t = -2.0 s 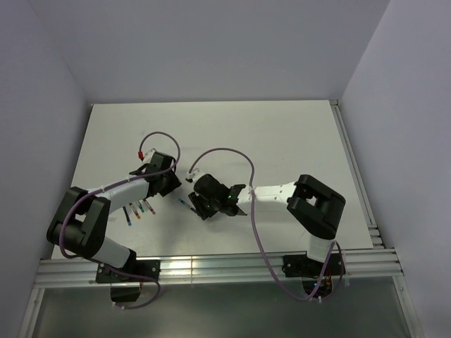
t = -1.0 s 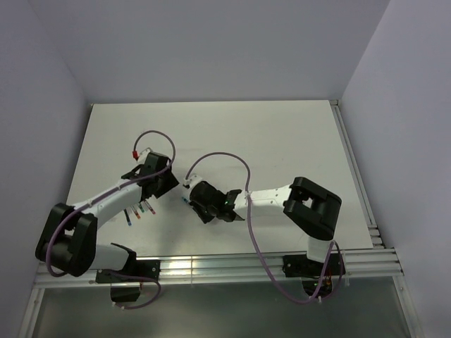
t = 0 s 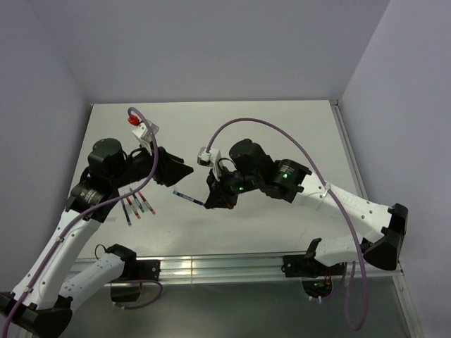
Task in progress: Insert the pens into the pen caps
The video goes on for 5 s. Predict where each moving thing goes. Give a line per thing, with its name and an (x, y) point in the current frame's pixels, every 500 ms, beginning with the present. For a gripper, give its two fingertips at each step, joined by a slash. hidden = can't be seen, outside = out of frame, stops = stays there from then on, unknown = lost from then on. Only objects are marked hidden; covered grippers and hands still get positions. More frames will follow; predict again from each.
light blue pen: (192, 199) hidden hidden hidden (205, 234) (200, 230) (188, 229) (185, 221) (196, 201) (206, 182) (212, 172)
robot's left gripper: (182, 160)/(192, 167) (194, 179)/(198, 191) (198, 190)/(202, 200) (198, 192)/(203, 201) (200, 196)/(204, 202) (196, 191)/(203, 195) (179, 203)/(191, 202) (172, 220)/(183, 218) (181, 217)/(181, 217) (199, 183)/(200, 183) (208, 154)/(209, 154)
robot's right gripper: (206, 205)/(206, 205) (207, 209)/(207, 209) (204, 204)/(204, 204) (207, 198)/(207, 198) (204, 189)/(204, 189) (212, 176)/(212, 176) (230, 192)/(232, 191) (229, 189)/(232, 188) (231, 192)/(233, 191) (216, 193)/(225, 188) (208, 186)/(216, 182)

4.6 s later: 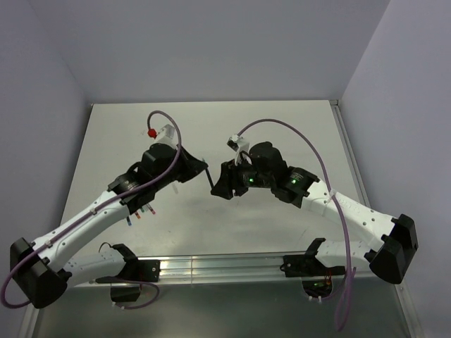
light blue pen: (209, 177) (213, 170) (216, 168) (217, 169) (217, 170) (218, 171) (225, 168) (228, 167) (230, 166) stops
robot's left gripper: (205, 165)/(205, 165) (209, 154)/(209, 153) (211, 155)/(212, 155) (211, 157)/(211, 157) (212, 158)/(212, 158) (212, 159)/(213, 158) (176, 169)/(195, 159) (158, 177)/(166, 171) (165, 180)/(173, 175) (168, 183)/(175, 178) (170, 185)/(176, 181)
robot's right gripper: (211, 192)/(220, 187) (206, 183)/(213, 179) (208, 179)/(210, 178) (209, 178)/(210, 178) (209, 178)/(212, 177) (211, 178)/(211, 178) (219, 173)/(220, 172) (222, 173)/(223, 173) (225, 172)/(226, 172) stops

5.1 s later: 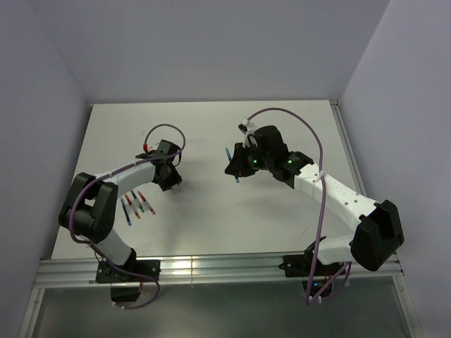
light blue pen: (232, 165) (232, 165) (231, 163) (224, 157) (217, 154) (211, 152) stops
clear pen cap: (175, 188) (175, 188) (178, 176) (195, 120) (195, 121) (196, 121) (196, 122) (197, 123) (198, 123) stops
robot's left gripper: (170, 187)/(177, 183) (171, 188)/(176, 186) (179, 178)/(179, 178) (195, 119)/(195, 119) (196, 120)/(196, 120) (195, 119)/(195, 119) (195, 119)/(195, 119) (195, 119)/(195, 119) (197, 120)/(197, 120) stops
robot's right gripper: (226, 171)/(227, 171) (226, 172)/(227, 172) (226, 172)/(227, 172) (213, 158)/(214, 158) (204, 150)/(205, 149) (199, 156)/(200, 156) (198, 160)/(198, 160) (199, 159)/(199, 159) stops

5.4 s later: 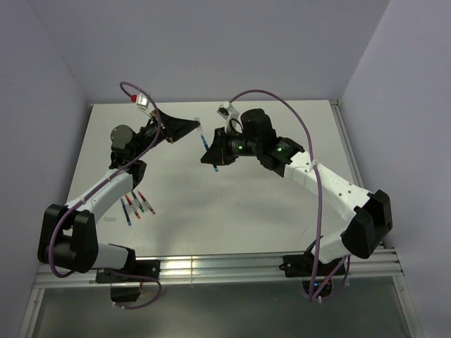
light blue pen: (209, 152) (209, 151) (212, 149) (214, 149) (216, 152) (214, 158) (216, 157) (217, 157) stops
clear pen cap: (199, 125) (202, 127) (205, 127) (208, 127) (208, 131) (206, 136) (207, 137) (208, 138) stops
robot's left gripper: (198, 122)/(198, 122) (201, 124)/(201, 124) (204, 125)/(204, 125) (207, 125)/(208, 125) (208, 128)/(208, 128) (205, 135)/(205, 135) (206, 136)/(206, 136) (207, 138)/(207, 138) (209, 137)/(209, 137) stops
robot's right gripper: (202, 160)/(202, 160) (202, 159)/(203, 159) (204, 157)/(205, 156) (207, 155)/(207, 155) (209, 158)/(209, 158) (207, 164)/(208, 163) (208, 163)/(209, 163) (212, 163)/(213, 162) (214, 161)/(215, 161) stops

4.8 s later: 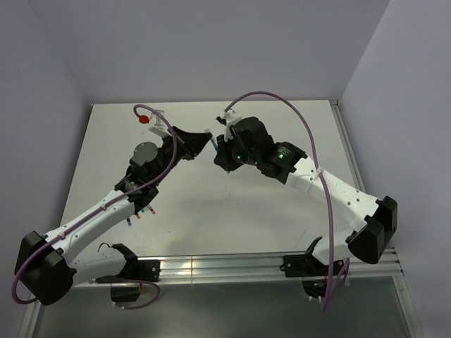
light blue pen: (220, 154) (218, 156) (223, 158) (224, 158) (226, 143) (222, 135) (210, 145) (210, 146) (210, 147) (210, 148) (214, 146)
clear pen cap: (210, 135) (211, 136) (213, 137) (213, 137) (218, 119) (216, 110) (201, 121) (200, 122) (200, 123) (199, 125) (204, 124)
robot's left gripper: (211, 135)/(211, 135) (211, 136)/(211, 136) (214, 136)/(214, 136) (214, 136)/(214, 136) (218, 154)/(221, 156) (195, 129)/(202, 133) (200, 114)/(207, 118) (204, 117)/(205, 117) (206, 118)/(206, 119) (206, 123)/(206, 123) (210, 121)/(211, 122)
robot's right gripper: (216, 159)/(217, 159) (213, 162)/(214, 162) (214, 164)/(215, 164) (214, 165)/(215, 165) (218, 139)/(218, 138) (209, 141)/(209, 141) (200, 152)/(201, 151) (199, 151)/(199, 151) (200, 151)/(200, 150) (200, 156)/(200, 155) (205, 152)/(205, 151)

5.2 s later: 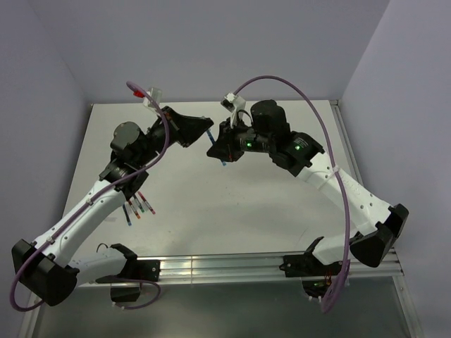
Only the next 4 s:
light blue pen: (216, 146) (216, 143) (219, 148) (224, 148) (225, 147) (224, 147) (223, 148) (223, 147) (223, 143)
robot's right gripper: (208, 151)/(209, 150) (212, 147)/(213, 146) (212, 153)/(213, 153) (216, 153)/(216, 153) (217, 151)/(217, 150) (216, 150)/(217, 149) (216, 150)/(217, 149) (217, 148)/(219, 147) (220, 144)/(222, 142)

